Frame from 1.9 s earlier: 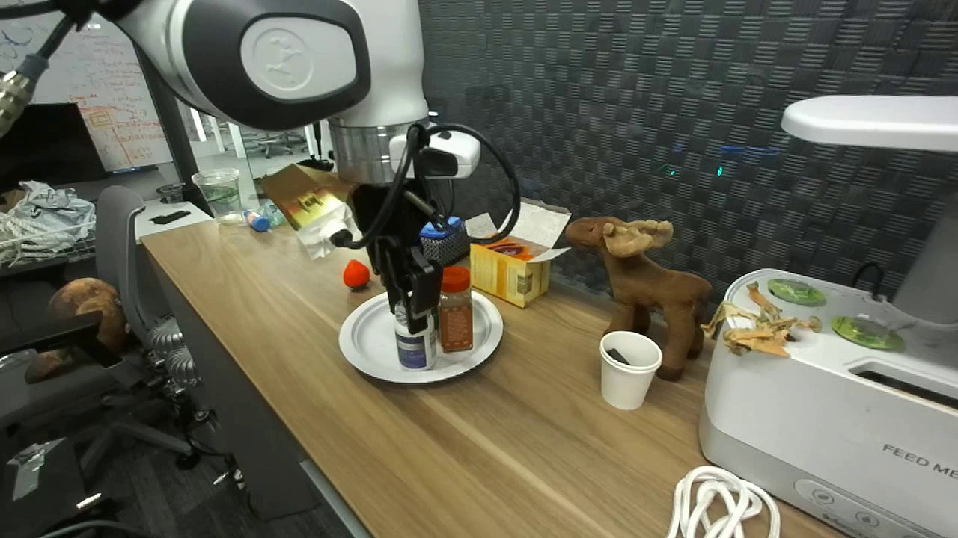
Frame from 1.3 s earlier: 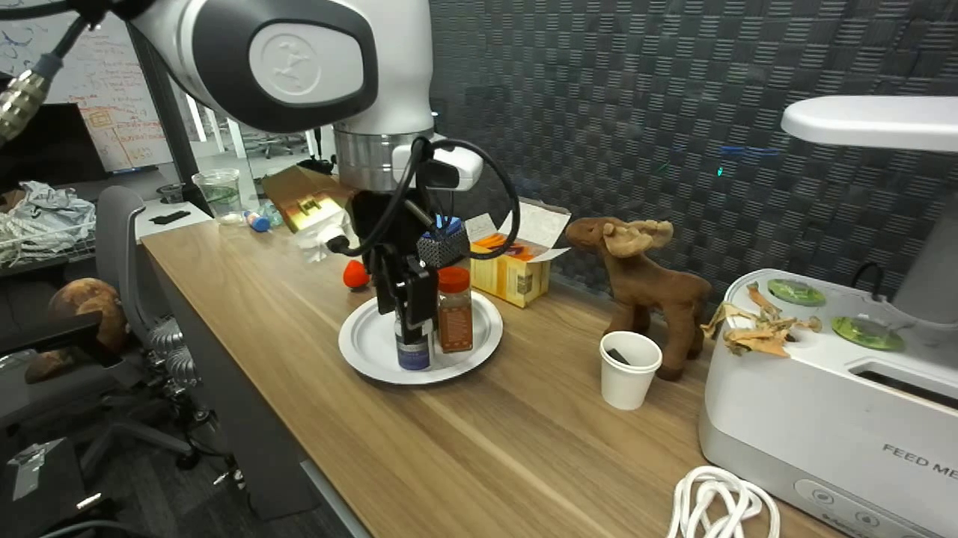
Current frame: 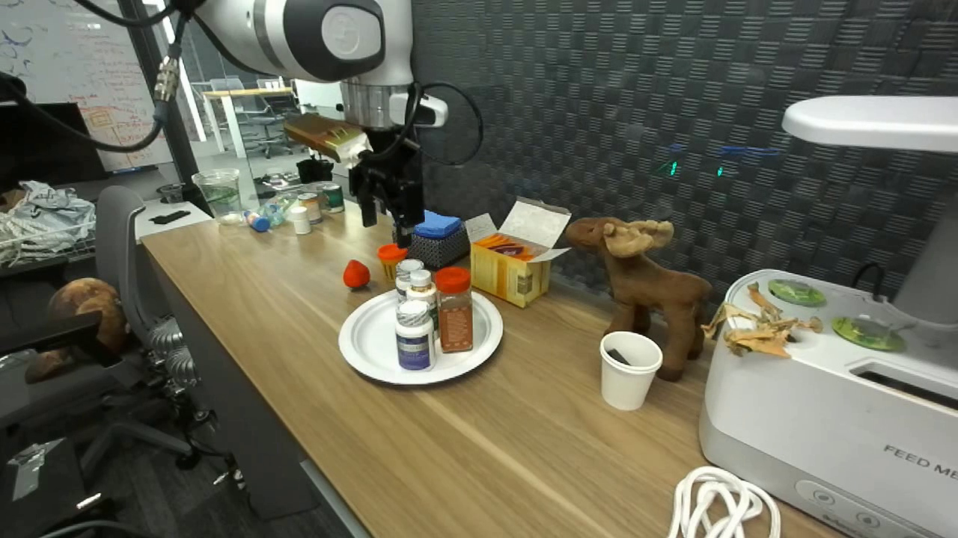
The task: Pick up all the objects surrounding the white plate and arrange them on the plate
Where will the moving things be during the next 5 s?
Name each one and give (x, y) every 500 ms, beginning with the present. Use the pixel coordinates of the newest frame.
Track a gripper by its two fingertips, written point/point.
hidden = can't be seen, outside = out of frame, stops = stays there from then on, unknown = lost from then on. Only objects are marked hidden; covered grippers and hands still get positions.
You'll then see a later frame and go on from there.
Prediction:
yellow tub with orange lid: (392, 263) (392, 263) (392, 263) (392, 263) (392, 263) (399, 243) (382, 215) (373, 235) (370, 272) (367, 309) (373, 331)
gripper: (405, 247)/(372, 227) (403, 248)/(369, 231) (404, 259)/(369, 242) (403, 263)/(367, 247) (398, 263)/(377, 254) (403, 248)/(383, 240) (397, 208)/(375, 200) (339, 220)/(316, 209) (358, 278)/(337, 263) (367, 317)/(347, 298) (373, 336)/(353, 317)

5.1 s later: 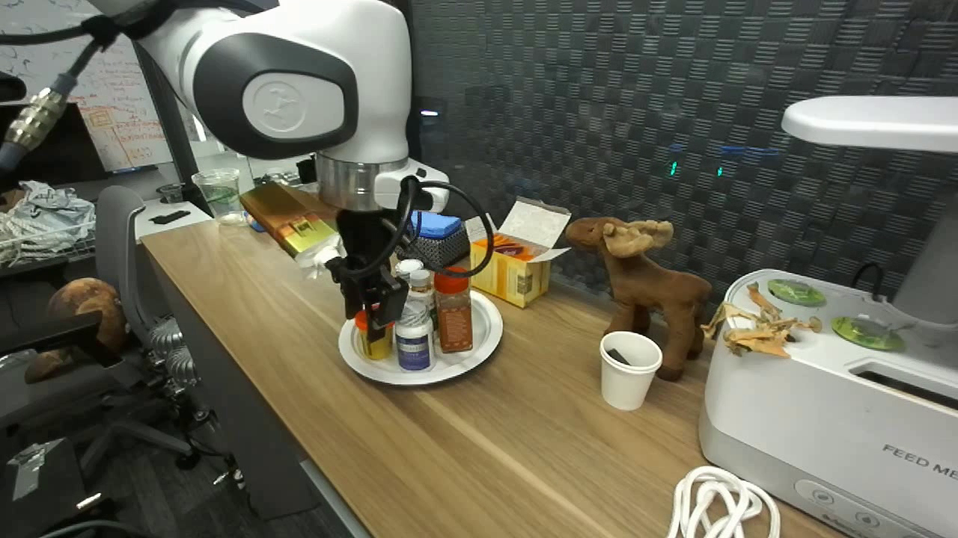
red toy strawberry: hidden hidden (356, 275) (356, 275) (356, 275) (356, 275) (356, 275) (359, 266) (356, 247) (346, 255) (331, 284)
gripper: (375, 338)/(355, 319) (387, 331)/(354, 301) (350, 251)/(310, 228) (349, 255)/(308, 235) (355, 275)/(313, 256) (364, 282)/(323, 263) (367, 290)/(330, 273) (366, 285)/(345, 275) (371, 256)/(349, 247) (340, 279)/(317, 267) (344, 303)/(319, 294)

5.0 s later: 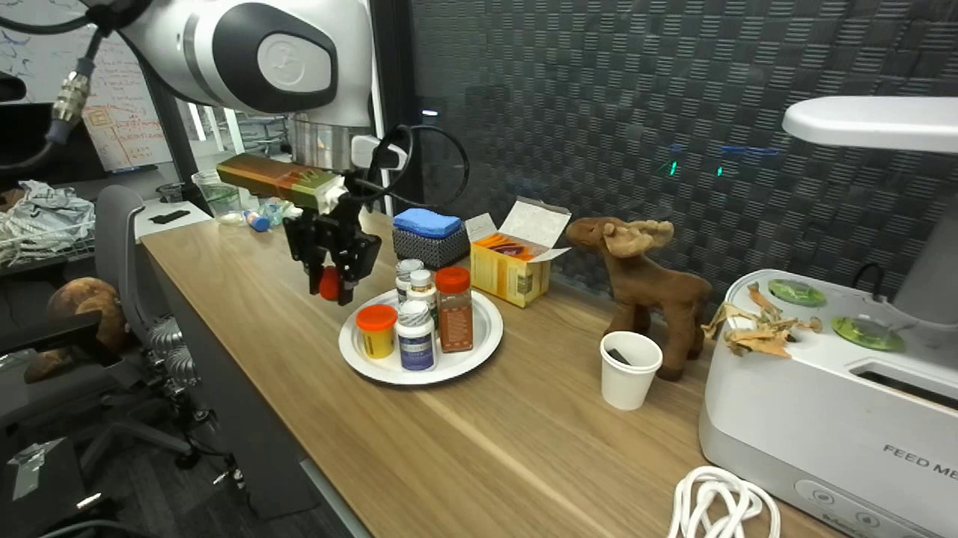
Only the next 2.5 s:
red toy strawberry: (331, 284) (348, 285) (364, 297) (375, 311) stops
gripper: (344, 303)/(319, 294) (366, 300)/(340, 296) (377, 303)/(350, 301) (393, 295)/(346, 295) (389, 281)/(337, 277) (407, 196)/(357, 181)

